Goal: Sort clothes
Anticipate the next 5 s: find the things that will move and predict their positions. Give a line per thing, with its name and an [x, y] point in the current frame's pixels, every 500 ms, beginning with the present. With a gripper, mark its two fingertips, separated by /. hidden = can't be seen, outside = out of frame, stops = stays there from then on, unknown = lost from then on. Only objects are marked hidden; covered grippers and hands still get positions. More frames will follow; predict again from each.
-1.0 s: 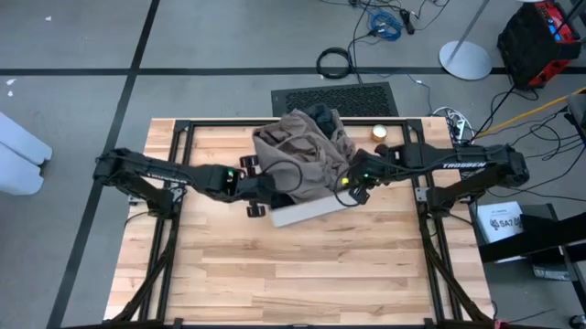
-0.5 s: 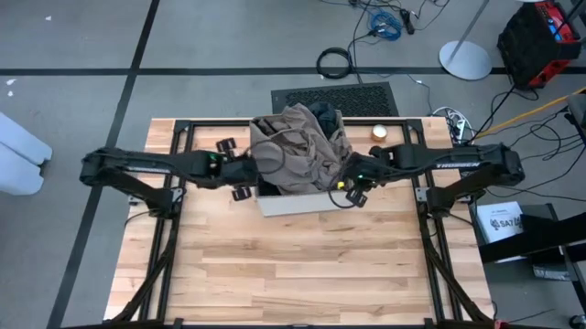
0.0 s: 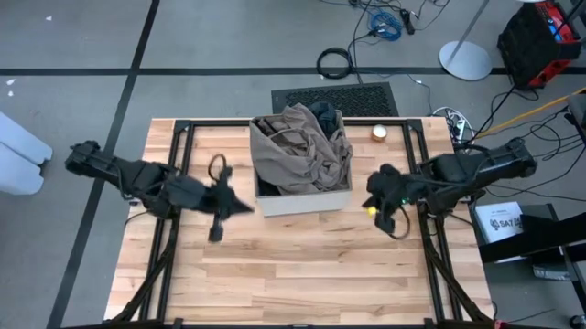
gray fabric bin of clothes: [300, 163] [300, 163] [301, 154] stops
robot's left gripper: [255, 208]/[255, 208] [265, 219]/[265, 219] [263, 188]/[263, 188] [267, 197]/[267, 198] [239, 186]/[239, 187] [230, 180]/[230, 181] [225, 177]/[225, 178] [228, 189]/[228, 190] [230, 200]/[230, 201] [232, 192]/[232, 193] [232, 188]/[232, 189]
robot's right gripper: [362, 204]/[362, 204] [349, 212]/[349, 212] [343, 191]/[343, 191] [355, 189]/[355, 189] [370, 191]/[370, 191] [368, 197]/[368, 197] [363, 195]/[363, 195] [359, 193]/[359, 193] [359, 185]/[359, 185] stops

